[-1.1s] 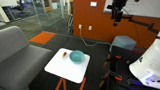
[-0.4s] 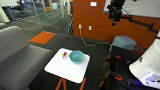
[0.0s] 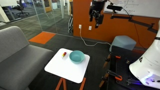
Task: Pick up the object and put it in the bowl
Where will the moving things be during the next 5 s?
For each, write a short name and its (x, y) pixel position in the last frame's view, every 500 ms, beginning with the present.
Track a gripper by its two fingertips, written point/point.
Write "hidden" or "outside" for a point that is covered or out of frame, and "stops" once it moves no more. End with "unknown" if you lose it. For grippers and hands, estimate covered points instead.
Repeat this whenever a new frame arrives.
stack of colored blocks: (64, 55) (64, 55) (64, 55) (64, 55) (64, 55) (64, 55) (64, 55) (63, 54) (62, 52) (64, 51) (70, 53)
gripper: (91, 21)/(96, 27) (70, 33)/(77, 37) (63, 40)/(71, 42) (63, 40)/(71, 42) (62, 49)/(70, 51) (59, 53)/(66, 54) (59, 54)/(65, 56) (60, 55)/(64, 56) (59, 53)/(61, 53) (62, 52)/(65, 53) (69, 53)/(71, 54)

